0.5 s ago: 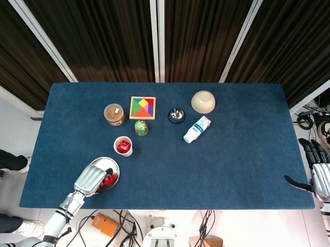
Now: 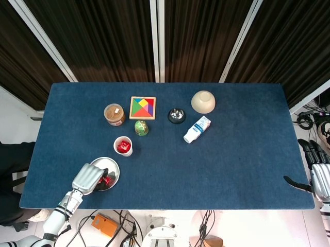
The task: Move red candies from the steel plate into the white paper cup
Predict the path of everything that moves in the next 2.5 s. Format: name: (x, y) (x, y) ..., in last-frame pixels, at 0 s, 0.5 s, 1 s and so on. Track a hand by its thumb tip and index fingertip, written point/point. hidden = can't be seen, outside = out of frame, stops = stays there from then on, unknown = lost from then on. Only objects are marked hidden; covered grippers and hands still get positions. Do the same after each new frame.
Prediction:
red wrapped candy: (107, 180) (106, 175) (112, 153) (122, 145) stops
left robot hand: (105, 183)/(106, 175) (105, 179)/(105, 171) (109, 156)/(110, 149) (120, 147)/(121, 141) (117, 149)/(119, 138) (107, 148)/(111, 125)
right robot hand: (284, 177)/(299, 139) (284, 177)/(299, 139) (287, 175)/(304, 138) (290, 176)/(307, 139) stops

